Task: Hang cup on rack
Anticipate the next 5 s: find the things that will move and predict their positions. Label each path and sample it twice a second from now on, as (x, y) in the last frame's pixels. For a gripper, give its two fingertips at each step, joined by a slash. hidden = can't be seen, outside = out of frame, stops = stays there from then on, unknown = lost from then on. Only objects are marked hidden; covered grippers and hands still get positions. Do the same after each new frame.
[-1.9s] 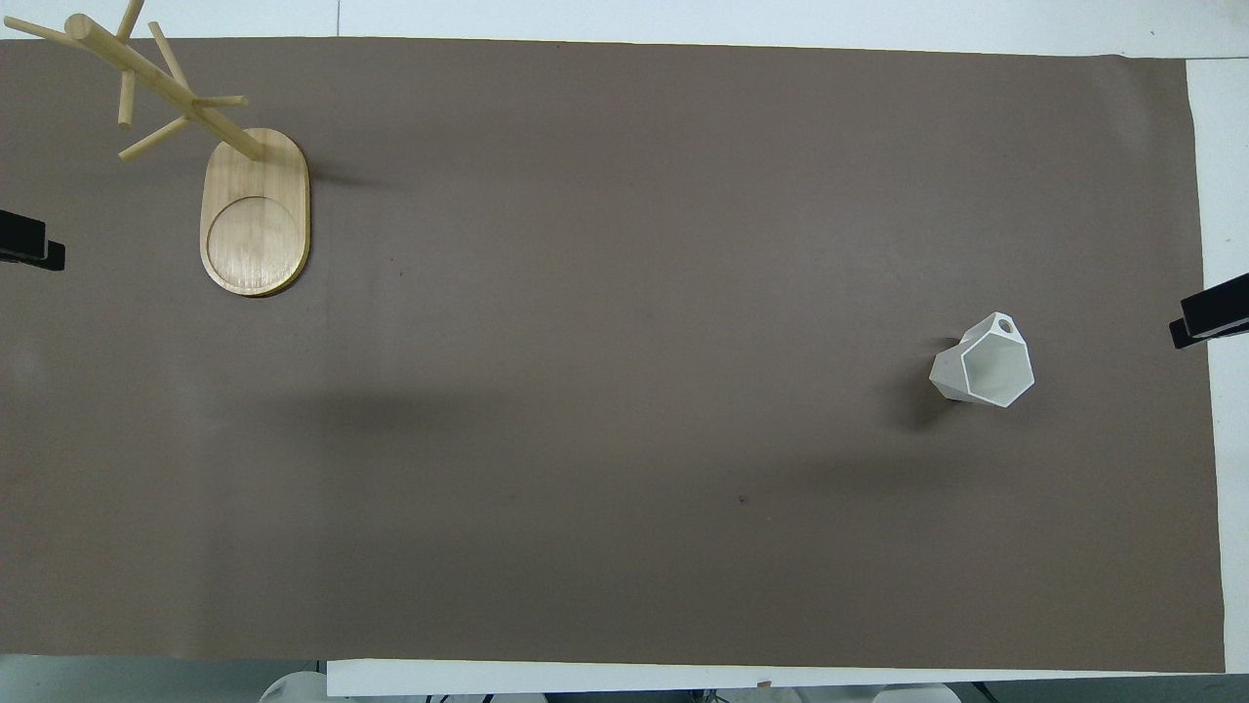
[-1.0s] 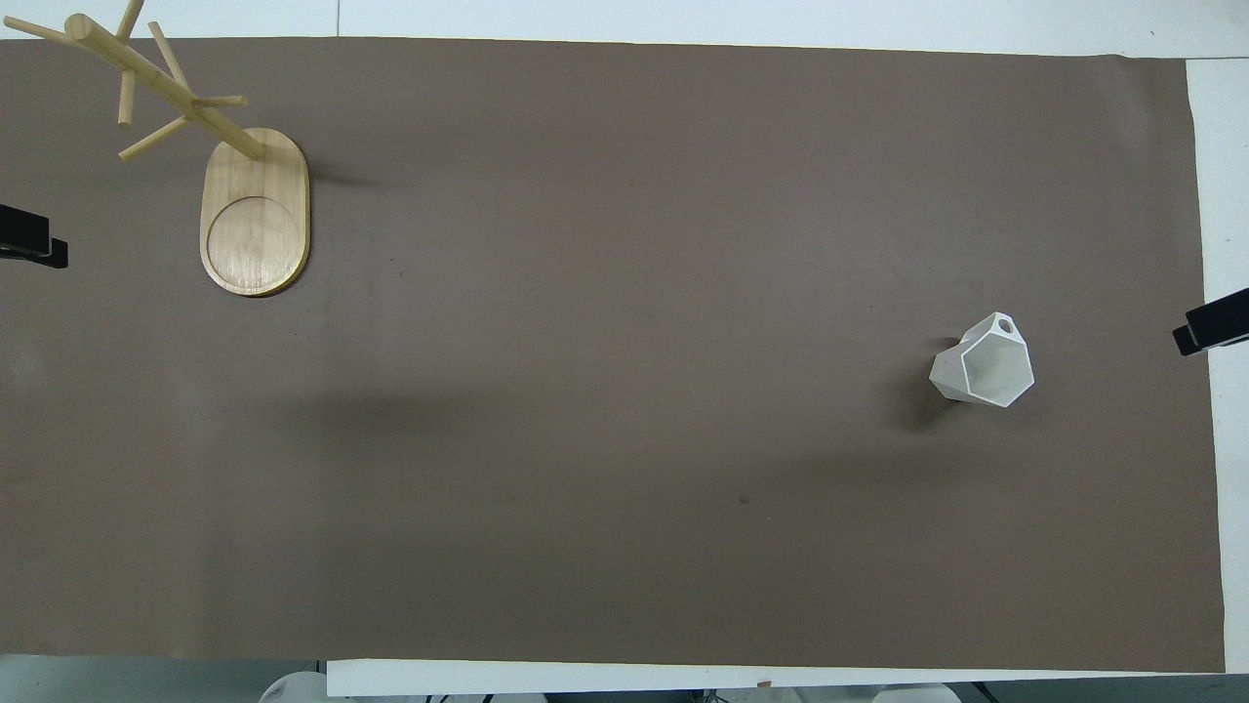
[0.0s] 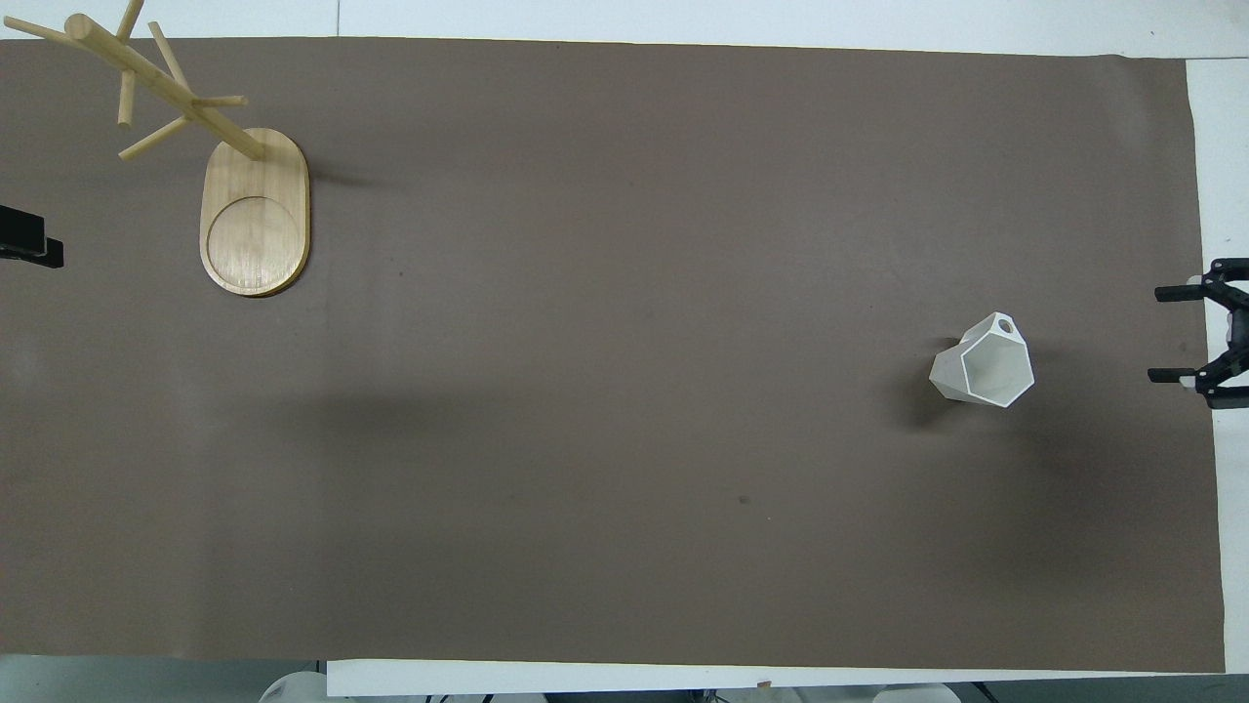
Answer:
white hexagonal cup: (984, 363) (984, 363) (984, 363) (984, 363) (984, 363) (983, 364) (973, 361) (925, 334) (802, 272) (709, 246) (684, 244)
robot's left gripper: (48, 254)/outside (47, 254)/outside (50, 254)/outside (59, 254)/outside (65, 254)/outside (65, 254)/outside (65, 254)/outside (59, 249)/outside (252, 242)/(144, 267) (532, 276)/(440, 331) (639, 250)/(557, 304)
robot's right gripper: (1154, 297)/(1147, 371) (1075, 343)/(1071, 413) (1027, 354)/(1023, 424) (1004, 343)/(998, 412) (989, 344)/(983, 412) (977, 341)/(970, 409) (968, 340)/(960, 406) (923, 325)/(921, 384) (771, 238)/(770, 304) (684, 227)/(676, 295) (675, 225)/(665, 293)

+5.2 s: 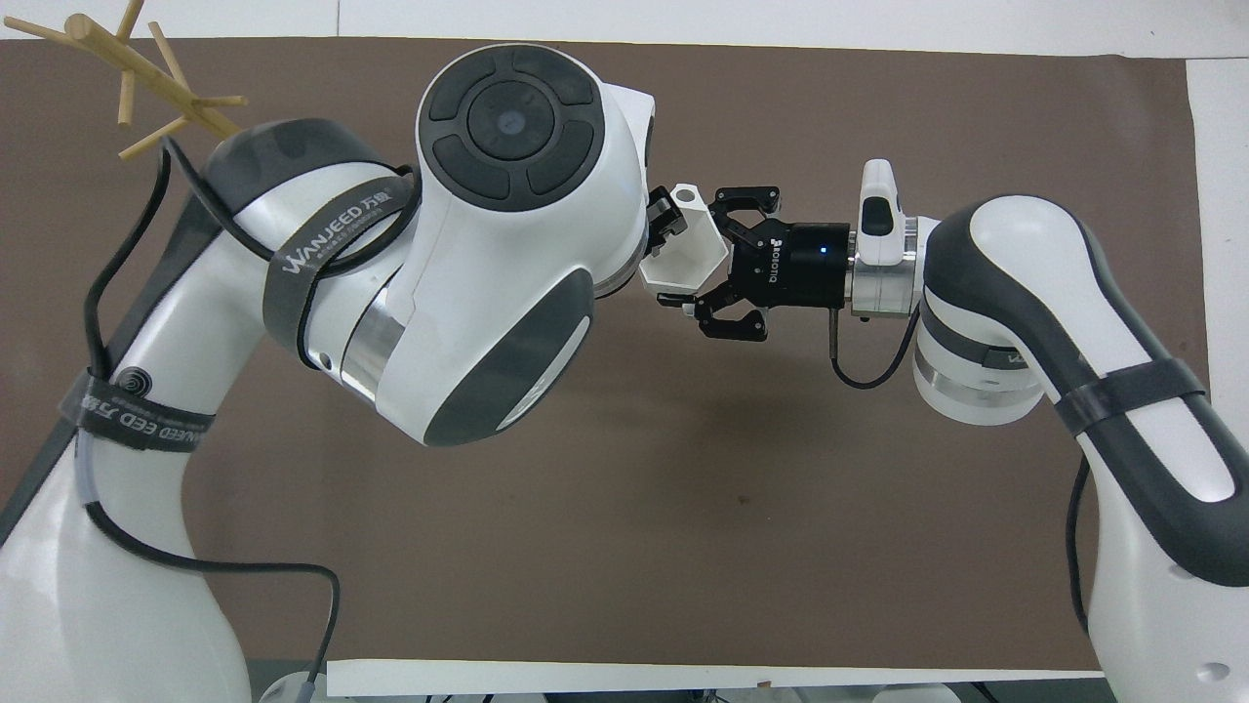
white hexagonal cup: (681, 244) (675, 248) (675, 248) (672, 246) (662, 239) (616, 197) (461, 115) (371, 117) (316, 115) (289, 116) (256, 127)
robot's left gripper: (646, 240)/(566, 293) (646, 255)/(604, 274) (649, 253)/(617, 267) (629, 264)/(626, 266) (627, 265)/(624, 267) (599, 225)/(596, 227) (414, 150)/(412, 153) (349, 156)/(348, 158) (300, 151)/(300, 154) (265, 149)/(264, 152) (241, 167)/(241, 169)
robot's right gripper: (666, 227)/(657, 295) (663, 228)/(654, 297) (664, 228)/(654, 296) (663, 227)/(653, 295) (683, 217)/(672, 302) (835, 250)/(836, 332) (951, 271)/(961, 349) (1059, 227)/(1046, 305) (1172, 227)/(1110, 287) outside/(1198, 298) outside/(1183, 300)

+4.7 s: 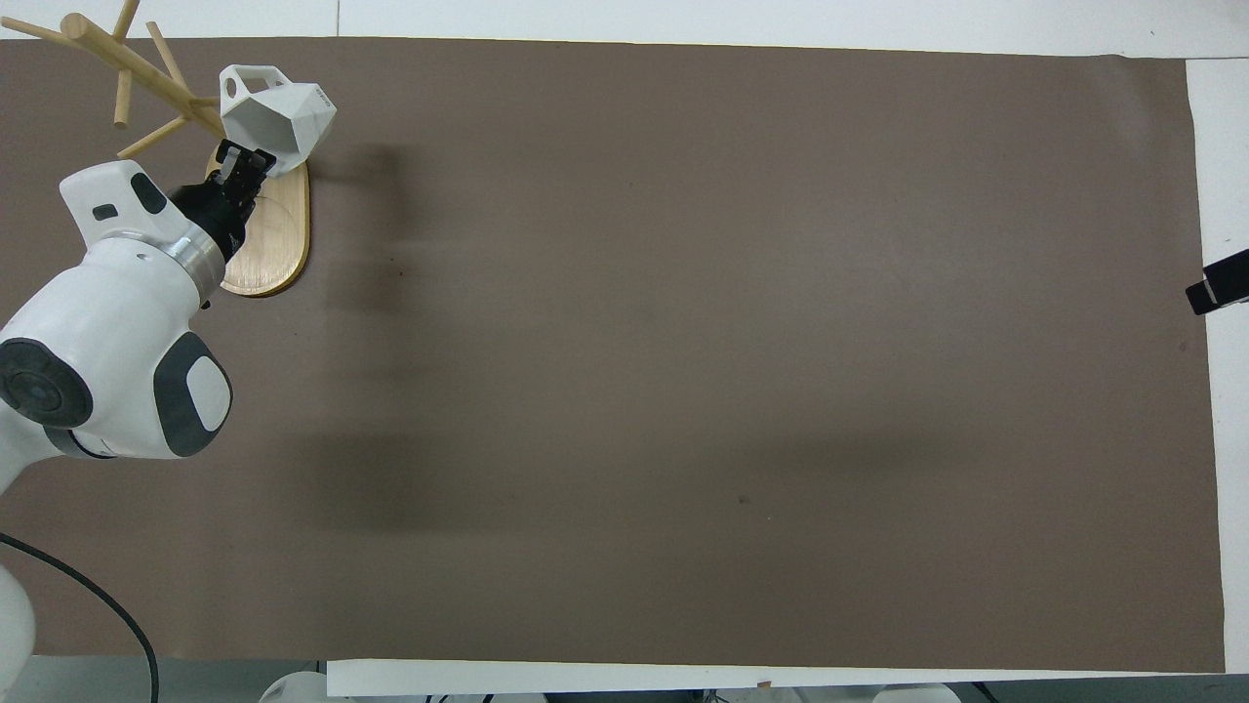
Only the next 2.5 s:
white hexagonal cup: (275, 117) (242, 135) stops
robot's left gripper: (262, 156)/(261, 158) (229, 167)/(228, 174) (223, 147)/(209, 205) (134, 166)/(82, 232) (64, 240)/outside (64, 251)/outside
robot's right gripper: outside/(1199, 299) outside/(1164, 305) outside/(1151, 316) outside/(1150, 323) outside/(1151, 322) outside/(1141, 296)

